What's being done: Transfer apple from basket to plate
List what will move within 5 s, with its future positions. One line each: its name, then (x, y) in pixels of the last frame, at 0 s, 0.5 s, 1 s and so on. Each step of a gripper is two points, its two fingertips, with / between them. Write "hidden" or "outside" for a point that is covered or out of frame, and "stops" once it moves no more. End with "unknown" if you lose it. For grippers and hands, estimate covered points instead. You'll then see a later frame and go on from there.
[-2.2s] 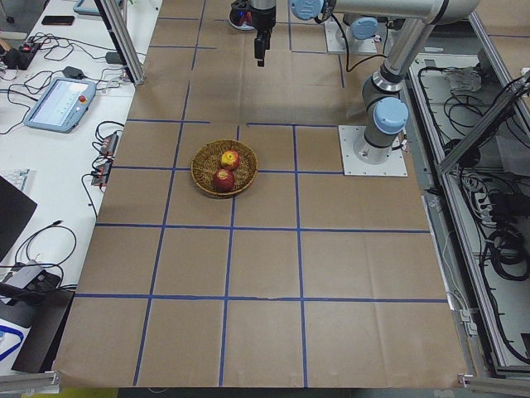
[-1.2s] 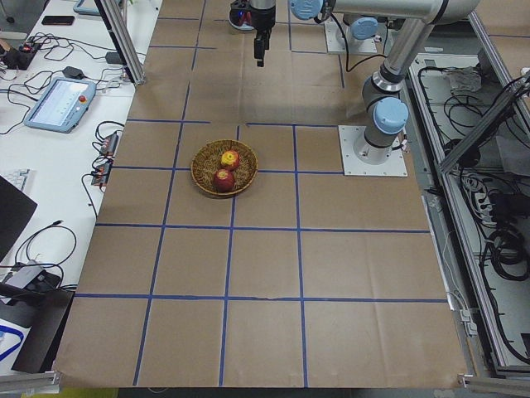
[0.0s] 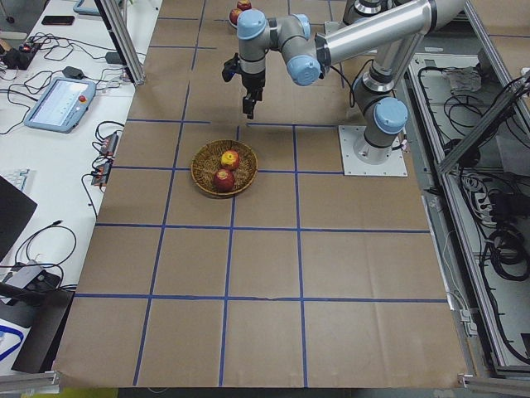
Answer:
yellow-red apple: (230, 160) (230, 160) (230, 159) (226, 146) (223, 132) (222, 104) (228, 83) (234, 75) (235, 77) stops
right gripper: (250, 119)/(246, 113) (236, 142)/(235, 134) (223, 163)/(224, 154) (221, 150)/(222, 141) (219, 137)/(220, 128) (219, 108)/(221, 101) (225, 88)/(226, 80) (230, 79)/(232, 73) (230, 78)/(230, 71) (230, 72)/(230, 65) (234, 58)/(233, 52)

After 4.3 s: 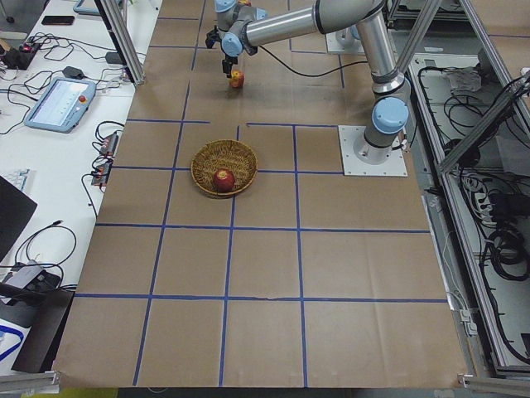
yellow-red apple: (236, 79) (236, 79) (236, 79) (236, 79) (236, 79) (236, 79) (236, 79) (236, 79) (235, 79) (232, 64) hidden
right gripper: (229, 77)/(229, 70) (232, 64)/(232, 57) (236, 50)/(235, 44) (242, 52)/(240, 46) (248, 57)/(247, 51) (248, 60)/(247, 54) stops
left gripper: outside outside outside outside outside outside (239, 84)/(238, 74) (239, 86)/(238, 76) (239, 85)/(238, 76) (235, 70)/(234, 62) outside

